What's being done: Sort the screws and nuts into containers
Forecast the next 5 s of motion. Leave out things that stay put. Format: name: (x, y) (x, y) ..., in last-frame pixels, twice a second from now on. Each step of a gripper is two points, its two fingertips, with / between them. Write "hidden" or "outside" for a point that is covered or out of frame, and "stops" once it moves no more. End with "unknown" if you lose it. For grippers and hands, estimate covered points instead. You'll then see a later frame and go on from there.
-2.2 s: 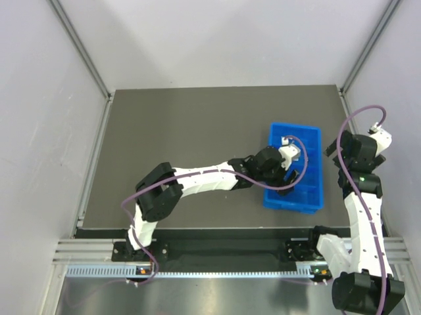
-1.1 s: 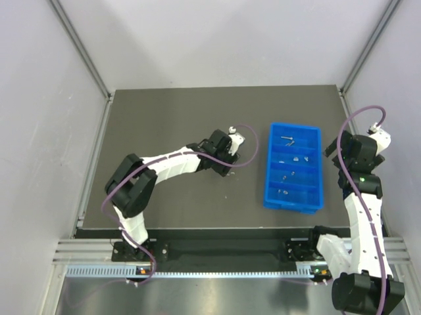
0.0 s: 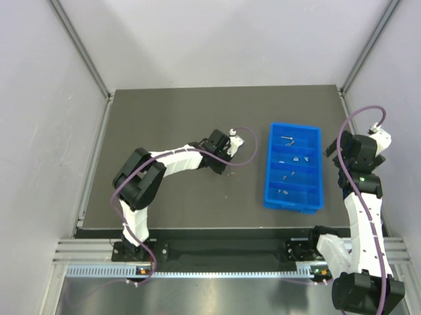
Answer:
robot's left gripper: (223, 170)/(223, 170) (225, 168)/(225, 168) (291, 180)/(291, 180) (288, 187)/(294, 194) (270, 162)/(280, 170) (229, 165)/(238, 171) (230, 171)/(235, 176) (230, 171)/(236, 178) (232, 171)/(234, 173) (233, 173)/(233, 173) (270, 174)/(270, 174)

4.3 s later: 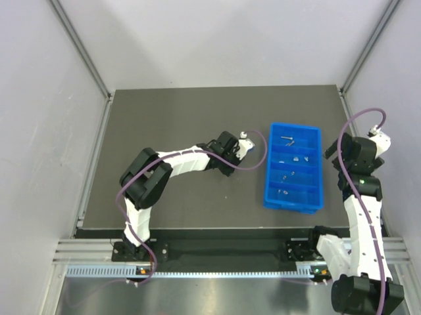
robot's left gripper: (233, 172)/(233, 172) (253, 166)/(253, 166) (284, 186)/(284, 186) (270, 166)/(283, 179) (228, 166)/(241, 176) (227, 165)/(235, 177) (225, 170)/(231, 182) (229, 171)/(230, 174) (227, 167)/(230, 173) (224, 167)/(228, 172) (220, 169)/(225, 173)

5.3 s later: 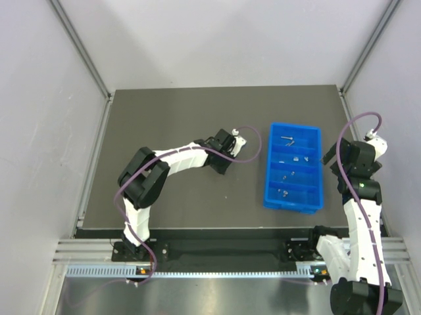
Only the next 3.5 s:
robot's left gripper: (224, 172)/(224, 172) (228, 172)/(228, 172) (284, 183)/(284, 183) (281, 185)/(288, 195) (230, 125)/(247, 129) (142, 146)/(157, 136) (146, 174)/(160, 165) (146, 174)/(160, 165)
robot's right gripper: (329, 156)/(352, 172) (329, 156)/(352, 172) (331, 155)/(353, 172) (332, 155)/(354, 171) (325, 139)/(348, 152) (309, 124)/(331, 127) (292, 156)/(310, 160) (291, 156)/(309, 159)

